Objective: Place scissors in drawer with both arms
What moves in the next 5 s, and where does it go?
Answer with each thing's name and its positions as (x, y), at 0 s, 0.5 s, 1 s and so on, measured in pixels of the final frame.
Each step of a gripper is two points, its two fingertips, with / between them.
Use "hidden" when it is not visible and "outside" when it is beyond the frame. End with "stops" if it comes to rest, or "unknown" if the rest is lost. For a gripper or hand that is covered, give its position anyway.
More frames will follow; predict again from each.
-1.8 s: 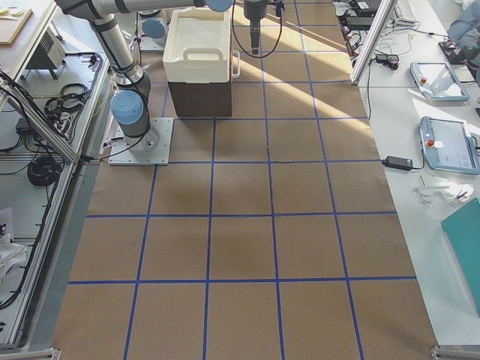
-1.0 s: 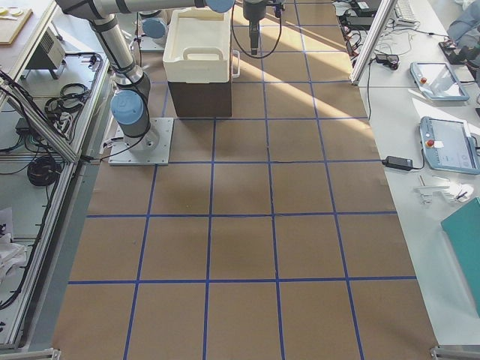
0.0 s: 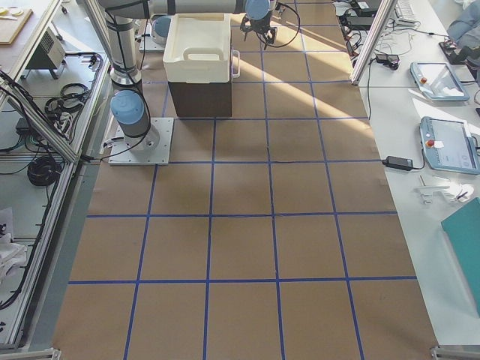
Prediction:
wooden drawer with white handle: (212, 66) (212, 66) (212, 66) (212, 66) (212, 66) (212, 66) (212, 66) (215, 66) (222, 66) (228, 66) (235, 66)
robot's left gripper: outside outside outside outside outside/(271, 1) (285, 6)/(272, 7) (286, 10)/(273, 11) (285, 12)/(273, 13) (284, 13)/(274, 14) (283, 14)/(277, 14) (285, 10)/(280, 10)
robot's right gripper: (246, 41)/(264, 50) (249, 52)/(267, 58) (240, 58)/(257, 64) (238, 59)/(255, 66) (236, 61)/(252, 68) (234, 63)/(250, 70) (234, 65)/(248, 71) (237, 66)/(248, 71) (244, 67)/(256, 71) (252, 66)/(264, 70) (260, 67)/(271, 70)

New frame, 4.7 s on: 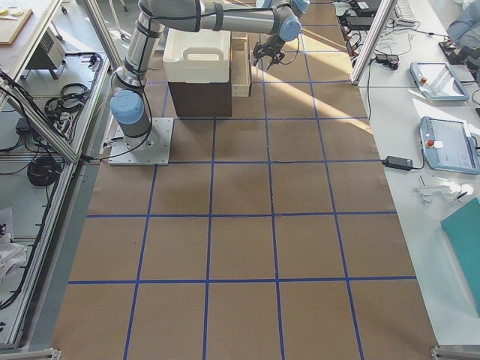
wooden drawer with white handle: (230, 66) (237, 66) (243, 67) (248, 67) (250, 68) stops
robot's left gripper: (283, 13)/(278, 13) (286, 9)/(281, 9) (286, 6)/(281, 6) (286, 4)/(280, 4) (285, 3)/(279, 3) (284, 3)/(279, 3) (285, 6)/(279, 6) (283, 9)/(277, 9) (279, 17)/(272, 17) (270, 32)/(264, 31) (260, 44)/(253, 44)
robot's right gripper: (254, 66)/(266, 70) (262, 68)/(273, 71) (268, 69)/(278, 71) (273, 70)/(283, 72) (275, 72)/(285, 73) (277, 72)/(286, 72) (278, 71)/(288, 71) (277, 60)/(295, 61) (270, 49)/(290, 52) (252, 46)/(270, 55) (248, 37)/(255, 51)

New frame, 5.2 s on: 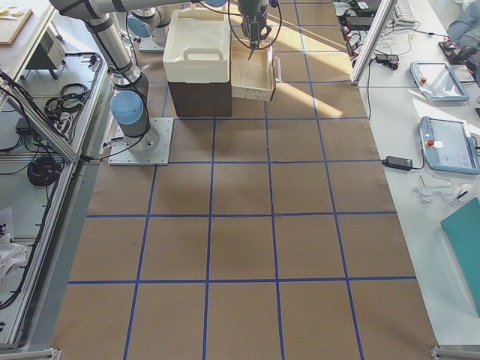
orange-handled scissors: (253, 45) (253, 51) (252, 58) (252, 61) stops
robot's left gripper: (258, 47)/(251, 46) (255, 53)/(249, 52) (255, 56)/(249, 55) (259, 55)/(247, 53) (265, 38)/(249, 40) (270, 12)/(259, 20) outside outside outside outside outside

